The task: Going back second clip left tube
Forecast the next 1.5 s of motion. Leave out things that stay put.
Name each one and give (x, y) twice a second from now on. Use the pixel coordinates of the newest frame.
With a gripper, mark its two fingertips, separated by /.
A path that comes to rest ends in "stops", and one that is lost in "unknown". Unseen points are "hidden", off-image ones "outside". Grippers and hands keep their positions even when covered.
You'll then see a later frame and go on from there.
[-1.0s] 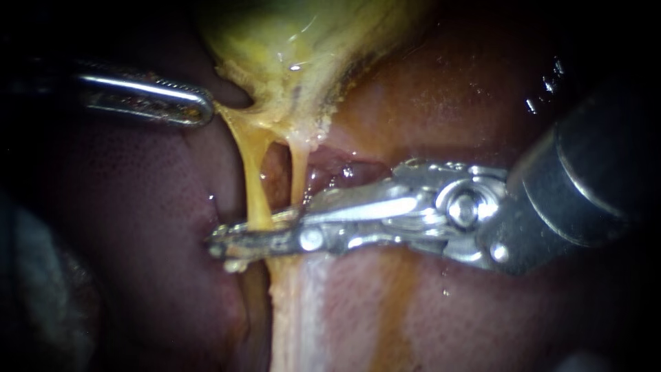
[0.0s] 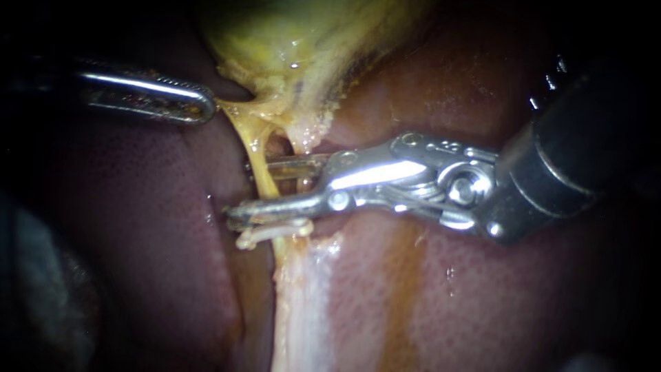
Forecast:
white surgical clip: (266, 214) (267, 216) (268, 219) (279, 238)
white surgical clip: (275, 234) (274, 234) (274, 235) (284, 254)
left gripper: (214, 100)/(212, 113) (213, 101)/(211, 113) (213, 102)/(211, 114) (245, 125)/(242, 136)
right gripper: (225, 217)/(249, 168) (307, 239)/(319, 179) (389, 261)/(388, 190) (401, 256)/(399, 183)

